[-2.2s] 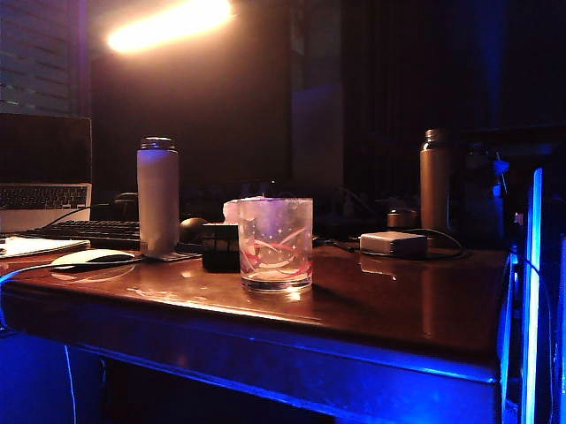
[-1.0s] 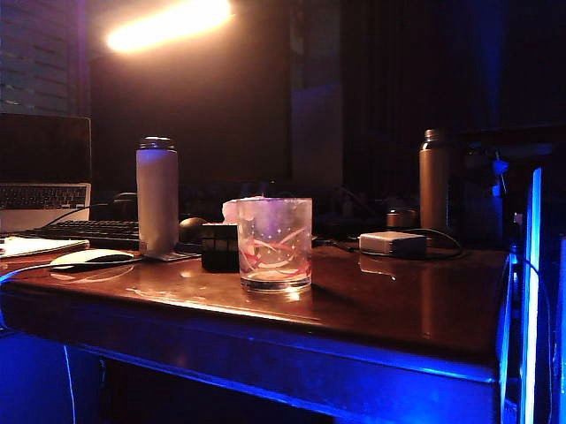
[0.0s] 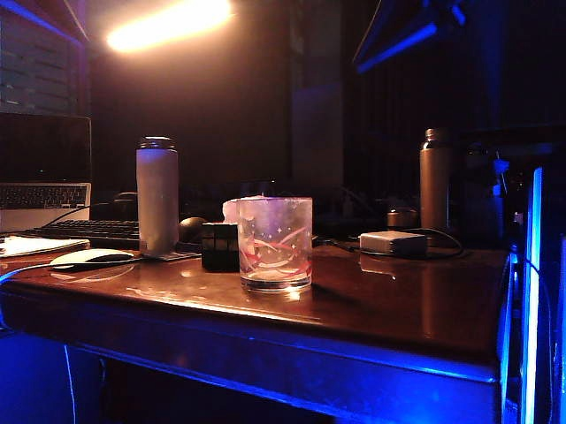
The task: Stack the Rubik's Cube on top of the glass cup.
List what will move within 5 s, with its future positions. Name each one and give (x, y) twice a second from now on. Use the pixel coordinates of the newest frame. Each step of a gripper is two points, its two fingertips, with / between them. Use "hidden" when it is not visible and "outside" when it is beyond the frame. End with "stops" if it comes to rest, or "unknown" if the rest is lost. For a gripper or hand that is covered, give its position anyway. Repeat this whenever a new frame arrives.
Rubik's Cube: (225, 246) (225, 246) (225, 246) (225, 246) (225, 246) (224, 246) (223, 246) (223, 246) (226, 245) (237, 242) (240, 221)
robot's left gripper: (78, 46)/(80, 45) (149, 112)/(151, 112) (207, 131)/(209, 130) (233, 191)/(258, 183) (219, 209)/(269, 194) (221, 223)/(270, 209) (209, 211)/(260, 200) (203, 234)/(256, 224) (209, 251)/(261, 241) (227, 244)/(263, 235) (233, 220)/(267, 210)
robot's right gripper: (356, 60)/(356, 60) (345, 98)/(345, 98) (340, 93)/(340, 93) stops

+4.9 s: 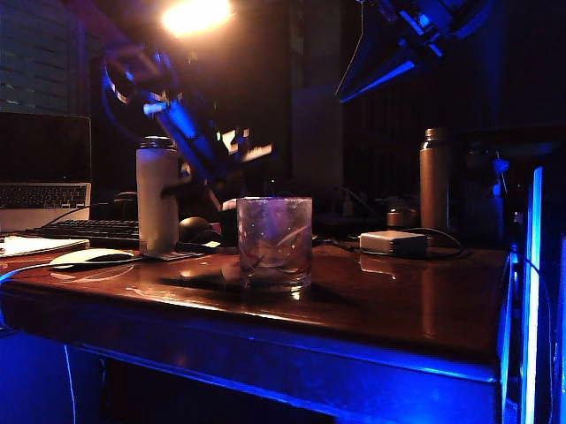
Rubik's Cube: (242, 229) (234, 190) (246, 134) (266, 131) (272, 138) (271, 149) (275, 159) (277, 172) (278, 176) (278, 179) (279, 181)
robot's left gripper: (233, 226)/(268, 216) (224, 195)/(258, 186) (235, 142)/(269, 121) (262, 148)/(297, 121) (262, 151)/(298, 125) (265, 169)/(300, 145) (271, 170)/(306, 145) (270, 187)/(305, 163) (265, 191)/(314, 158) (262, 191)/(315, 156) (262, 183)/(314, 148)

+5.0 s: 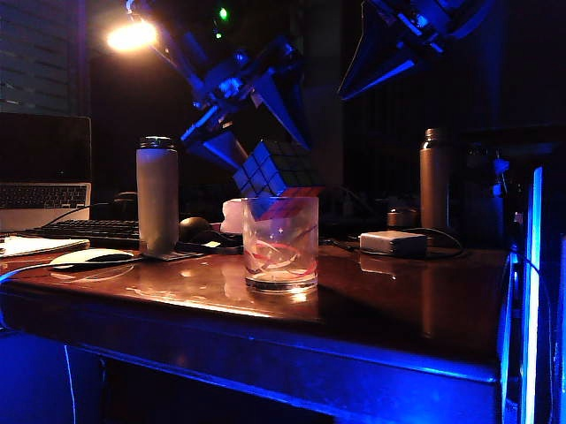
robot's left gripper: (263, 185)/(314, 150) (266, 133)/(310, 105) (237, 4)/(239, 3) outside outside outside outside outside outside stops
robot's right gripper: (340, 90)/(340, 90) (341, 91)/(341, 91) (347, 56)/(347, 56) outside outside outside outside (512, 51)/(512, 51) (562, 168)/(562, 168) outside outside

